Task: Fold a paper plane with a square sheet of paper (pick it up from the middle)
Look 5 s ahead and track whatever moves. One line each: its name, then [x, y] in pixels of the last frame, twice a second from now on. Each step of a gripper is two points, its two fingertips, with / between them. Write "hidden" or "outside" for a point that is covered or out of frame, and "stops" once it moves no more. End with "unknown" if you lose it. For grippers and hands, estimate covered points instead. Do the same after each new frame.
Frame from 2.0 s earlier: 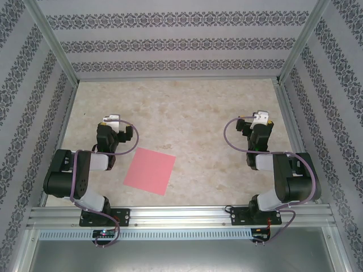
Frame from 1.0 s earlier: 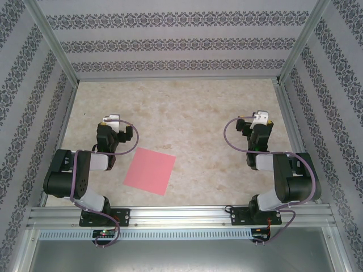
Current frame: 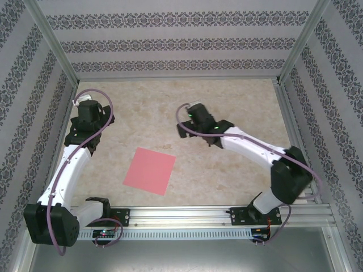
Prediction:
pink square paper sheet: [150, 171] [150, 171] [156, 164] [169, 152] [179, 145] [183, 142] [182, 142] [182, 142] [182, 143] [173, 141] [164, 139]
robot's left gripper: [83, 119]/[105, 111] [84, 122]/[106, 114] [84, 122]/[106, 114] [86, 123]/[107, 115] [104, 135]/[123, 127] [108, 137]/[126, 129] [109, 137]/[127, 129] [109, 137]/[127, 129] [109, 137]/[127, 129] [114, 138]/[131, 130] [130, 140]/[145, 132]
robot's right gripper: [182, 127]/[202, 122] [152, 157]/[166, 143] [155, 160]/[167, 146] [185, 138]/[201, 129] [176, 137]/[192, 129] [174, 143]/[189, 133] [177, 146]/[190, 135] [178, 145]/[189, 136] [178, 144]/[188, 137] [170, 147]/[176, 145] [159, 138]/[164, 139]

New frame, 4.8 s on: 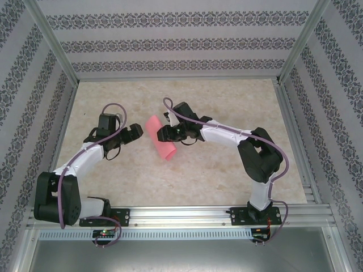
pink square paper sheet: [162, 138] [168, 140] [174, 141] [177, 141] stops
robot's left gripper: [125, 139]/[140, 131] [132, 141]/[147, 133] [135, 142]/[150, 135] [149, 142]/[159, 137] [155, 139]/[162, 135] [157, 138]/[162, 135] [158, 136]/[161, 134] [160, 136]/[163, 134] [162, 136]/[164, 135] stops
robot's right gripper: [158, 138]/[163, 138] [164, 140]/[173, 140] [174, 142]/[186, 141] [176, 140]/[187, 140] [175, 143]/[187, 141] [174, 144]/[187, 142] stops

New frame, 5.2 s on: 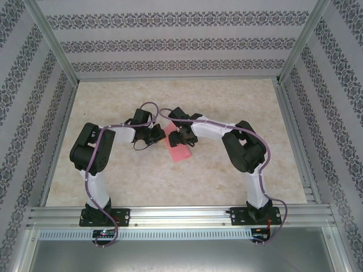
robot's right gripper: [174, 145]/[187, 142] [171, 141]/[184, 140] [170, 135]/[174, 135] [170, 132]/[170, 132] [174, 133]/[175, 133] [176, 133]/[177, 133] [180, 125]/[180, 125] [173, 139]/[173, 139] [189, 143]/[190, 143] [174, 135]/[174, 135] [177, 149]/[178, 149]

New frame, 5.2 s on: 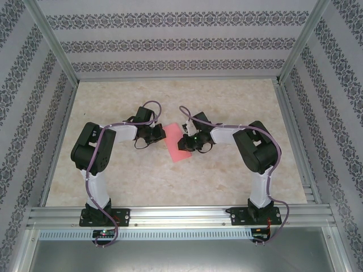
pink square paper sheet: [177, 142] [177, 142] [176, 144] [176, 146] [174, 147] stops
robot's left gripper: [164, 139]/[164, 139] [164, 139]/[164, 139] [164, 138]/[164, 138] [165, 138]/[165, 138] [161, 143]/[163, 142] [166, 155]/[166, 155] stops
robot's right gripper: [178, 150]/[179, 150] [184, 154]/[185, 154] [179, 139]/[181, 139] [178, 149]/[180, 149] [172, 156]/[174, 157] [170, 155]/[171, 156] [171, 152]/[171, 152] [173, 164]/[173, 164] [171, 158]/[172, 158] [173, 160]/[173, 160] [178, 156]/[178, 156]

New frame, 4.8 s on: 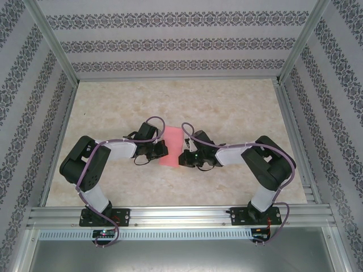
pink square paper sheet: [172, 146] [172, 147] [172, 147] [172, 147] [171, 147] [172, 147] [176, 148] [180, 149] [183, 150] stops
robot's left gripper: [167, 154]/[167, 154] [167, 154]/[167, 154] [167, 154]/[167, 154] [167, 154]/[167, 154] [166, 153]/[166, 153] [165, 155]/[168, 154] [180, 162]/[181, 162] stops
robot's right gripper: [178, 163]/[179, 163] [174, 141]/[174, 141] [180, 135]/[180, 136] [187, 127]/[188, 128] [176, 130]/[176, 130] [180, 136]/[181, 137] [195, 150]/[196, 150] [187, 149]/[187, 149] [184, 154]/[184, 154] stops

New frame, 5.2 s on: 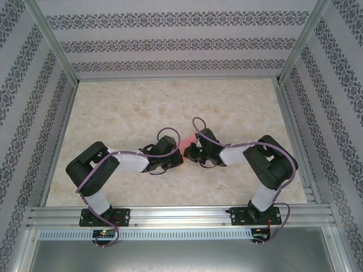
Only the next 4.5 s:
robot's right gripper: [184, 155]/[184, 155] [191, 150]/[191, 150] [203, 142]/[203, 142] [198, 140]/[198, 140] [189, 154]/[189, 154] [198, 148]/[198, 148] [210, 141]/[210, 141] [195, 145]/[195, 145] [191, 151]/[191, 151] [190, 151]/[190, 151]

